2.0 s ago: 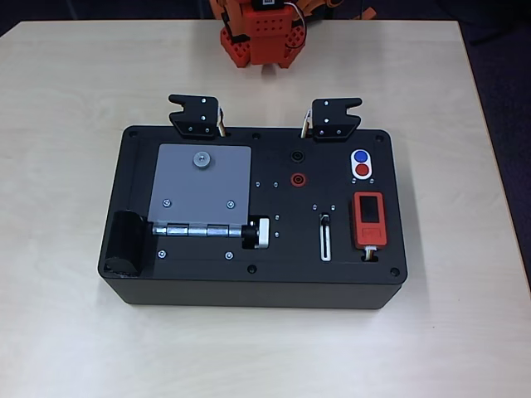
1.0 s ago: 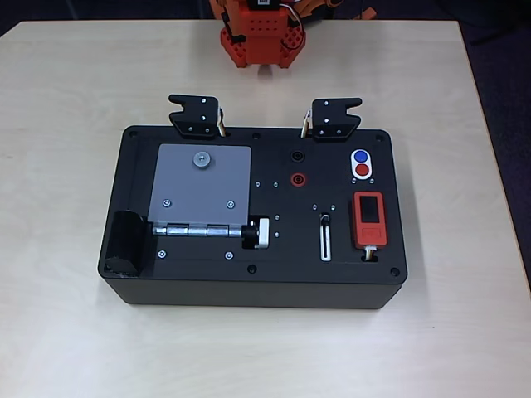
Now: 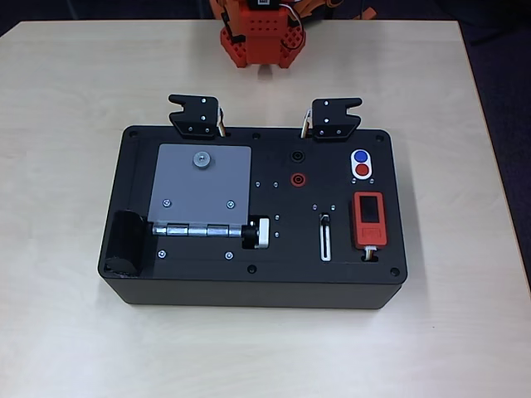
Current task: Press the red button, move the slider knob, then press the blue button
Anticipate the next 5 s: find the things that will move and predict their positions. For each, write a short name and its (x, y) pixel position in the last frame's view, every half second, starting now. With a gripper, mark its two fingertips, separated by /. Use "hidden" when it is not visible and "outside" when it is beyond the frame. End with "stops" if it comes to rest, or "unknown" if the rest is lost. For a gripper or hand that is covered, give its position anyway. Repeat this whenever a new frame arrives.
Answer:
red robot gripper: outside outside outside outside outside outside outside (436, 36)/(448, 28) (417, 80)/(428, 78) (387, 115)/(396, 114) (378, 143)/(388, 140)

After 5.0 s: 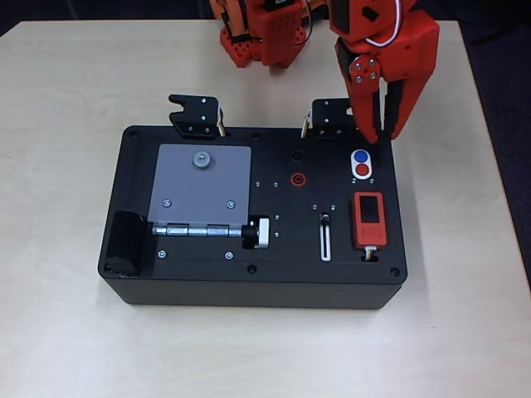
red robot gripper: (378, 143)/(388, 140) (369, 167)/(378, 165) (363, 168)/(372, 167) (363, 171)/(371, 169) (362, 175)/(371, 173) (362, 176)/(371, 174) (363, 172)/(373, 170) (367, 172)/(376, 170) (370, 173)/(379, 172) (375, 175)/(384, 174) (362, 170)/(372, 167)

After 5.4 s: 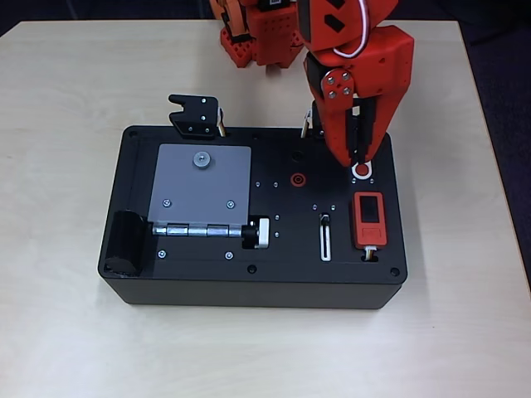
black slider knob: (325, 220) (325, 220) (325, 220) (326, 226) (326, 236) (326, 245) (326, 249) stops
red robot gripper: (352, 165)/(362, 163) (336, 187)/(347, 185) (320, 209)/(332, 208) (320, 221)/(329, 219) (321, 230)/(330, 228) (318, 239)/(328, 238) (313, 243)/(324, 241) (323, 224)/(334, 222) (362, 171)/(372, 169) (382, 136)/(394, 133) (393, 123)/(408, 117)

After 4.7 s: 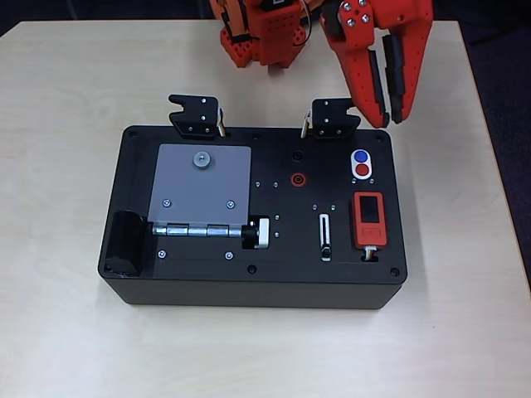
red robot gripper: (384, 127)/(397, 123) (398, 120)/(416, 114) (397, 134)/(434, 120) (396, 142)/(437, 128) (381, 144)/(418, 132) (376, 148)/(412, 137) (374, 153)/(409, 143) (370, 156)/(405, 147) stops

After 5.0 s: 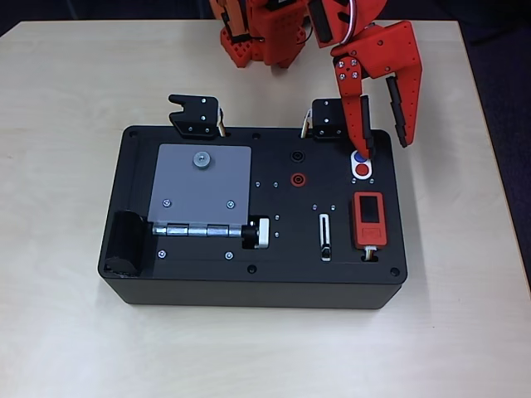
red robot gripper: (370, 158)/(404, 147) (369, 158)/(403, 146) (369, 158)/(404, 146) (364, 150)/(390, 142) (360, 142)/(375, 138) (357, 101)/(370, 97) (357, 62)/(370, 58) outside outside outside outside

